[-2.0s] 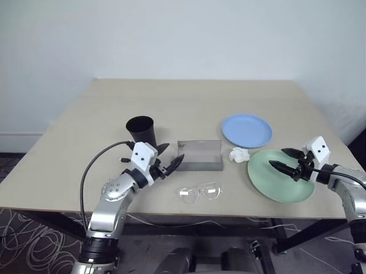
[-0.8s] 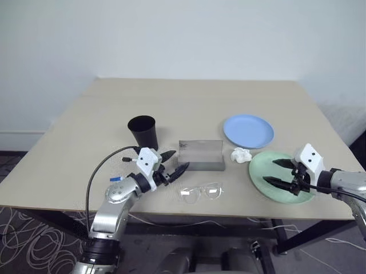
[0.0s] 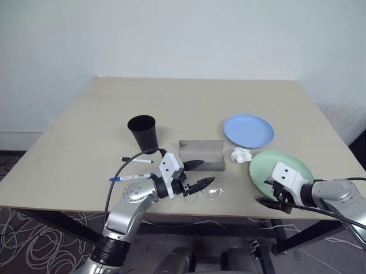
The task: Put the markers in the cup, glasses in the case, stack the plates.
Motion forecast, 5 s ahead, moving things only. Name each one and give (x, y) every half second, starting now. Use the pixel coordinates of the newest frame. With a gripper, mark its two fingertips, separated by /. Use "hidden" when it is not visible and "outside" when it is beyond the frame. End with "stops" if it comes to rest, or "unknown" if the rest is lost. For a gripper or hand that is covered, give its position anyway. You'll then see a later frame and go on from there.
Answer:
green plate: (282, 176) (282, 176) (283, 172) (297, 162) (293, 120) (259, 122) (248, 126) (247, 127) stops
crumpled white tissue: (241, 155) (241, 155) (240, 159) (243, 160) (241, 159) (241, 159) (241, 159) (241, 159) (242, 146) (246, 127) (252, 132)
left gripper: (204, 162)/(215, 178) (206, 163)/(217, 179) (206, 163)/(217, 179) (206, 162)/(217, 179) (205, 161)/(216, 176) (204, 160)/(215, 175) (199, 157)/(210, 172) (198, 155)/(208, 171) (198, 155)/(209, 170) (197, 155)/(207, 170) (193, 155)/(204, 170)
right gripper: (264, 182)/(256, 200) (264, 189)/(261, 195) (267, 187)/(266, 191) (275, 175)/(273, 179) (274, 136)/(273, 140) (254, 136)/(253, 139) (251, 138)/(247, 149) (245, 152)/(241, 162) (244, 141)/(242, 146) (247, 120)/(244, 124) (250, 116)/(242, 126)

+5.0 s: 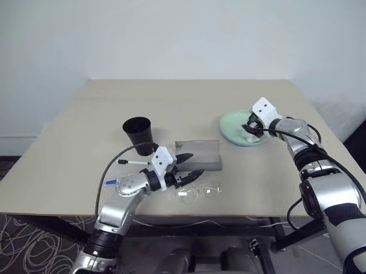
clear glasses: (198, 192) (197, 192) (197, 192) (197, 192) (197, 192) (198, 192) (197, 191) (196, 153) (198, 152) (198, 160) (197, 162)
left gripper: (193, 155)/(204, 170) (189, 158)/(195, 174) (192, 166)/(194, 182) (197, 177)/(198, 192) (197, 182)/(198, 192) (198, 185)/(198, 190) (198, 185)/(198, 188) (195, 148)/(196, 151) (199, 148)/(199, 151) (198, 157)/(198, 160) (199, 145)/(200, 156)
right gripper: (250, 116)/(242, 126) (239, 146)/(233, 160) (231, 164)/(226, 179) (229, 165)/(224, 179) stops

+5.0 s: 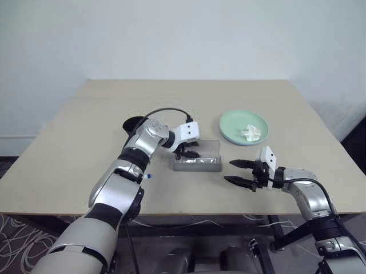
grey glasses case: (197, 156) (197, 156) (197, 159) (197, 163) stops
blue-capped marker: (128, 180) (128, 180) (128, 180) (128, 180) (128, 180) (128, 180) (128, 180) (128, 182) (139, 174) (167, 151) (152, 86)
left gripper: (199, 145)/(200, 156) (193, 130)/(193, 132) (188, 140)/(188, 143) (182, 154)/(182, 159) (163, 170)/(163, 174) (141, 174)/(139, 190) (132, 176)/(129, 189) (133, 179)/(132, 186) (143, 171)/(143, 176) (169, 147)/(171, 153) (149, 83)/(156, 87)
right gripper: (229, 162)/(224, 178) (229, 163)/(223, 178) (227, 161)/(221, 176) (226, 160)/(220, 174) (225, 159)/(219, 173) (222, 159)/(216, 174) stops

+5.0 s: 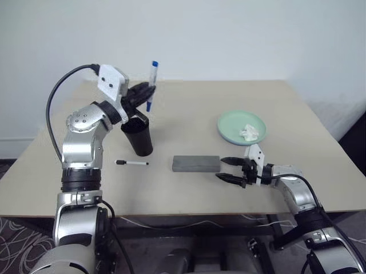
blue-capped marker: (152, 86) (133, 101) (136, 107) hidden hidden (136, 136) (136, 136) (136, 136) (136, 136) (136, 136) hidden
black-capped marker: (133, 163) (133, 163) (133, 163) (133, 163) (133, 163) (133, 163) (133, 163) (133, 163) (131, 170) (134, 171) (168, 128)
left gripper: (149, 83)/(156, 87) (130, 98)/(137, 100) (133, 103)/(139, 104) (133, 103)/(150, 110) (134, 115)/(146, 125) (130, 154)/(131, 171) (132, 156)/(134, 171) (132, 159)/(134, 174) (132, 167)/(133, 176) (135, 168)/(136, 172) (168, 124)/(170, 129)

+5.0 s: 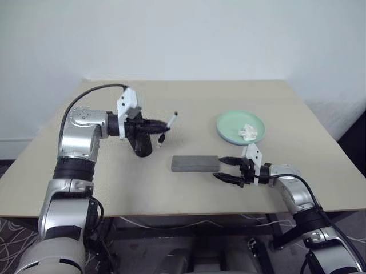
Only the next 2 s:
black-capped marker: (168, 128) (137, 89) (133, 102) (140, 132) hidden
left gripper: (168, 124)/(170, 129) (134, 86)/(140, 88) (130, 100)/(136, 101) (130, 103)/(142, 108) (140, 105)/(151, 112)
right gripper: (218, 159)/(213, 174) (216, 159)/(211, 174) (216, 159)/(211, 175) (216, 159)/(210, 175) (220, 151)/(215, 167)

